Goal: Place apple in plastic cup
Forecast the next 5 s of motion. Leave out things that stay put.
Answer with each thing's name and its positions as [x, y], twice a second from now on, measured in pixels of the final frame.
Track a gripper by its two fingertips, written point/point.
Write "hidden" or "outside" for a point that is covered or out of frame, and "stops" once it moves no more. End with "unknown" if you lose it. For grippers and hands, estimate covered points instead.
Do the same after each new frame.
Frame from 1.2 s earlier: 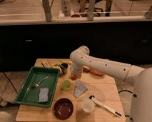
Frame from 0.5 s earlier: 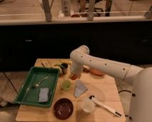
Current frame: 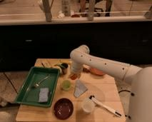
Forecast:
red apple: [74, 76] [74, 76] [71, 78] [68, 80] [67, 81] [67, 82] [66, 83] stops
robot's right gripper: [75, 79]/[72, 79] [74, 79]/[73, 79] [72, 81]/[71, 81] [70, 83]/[66, 84] [74, 84]/[60, 86] [75, 83]/[58, 85] [74, 83]/[58, 85] [74, 82]/[58, 84] [74, 81]/[58, 83] stops

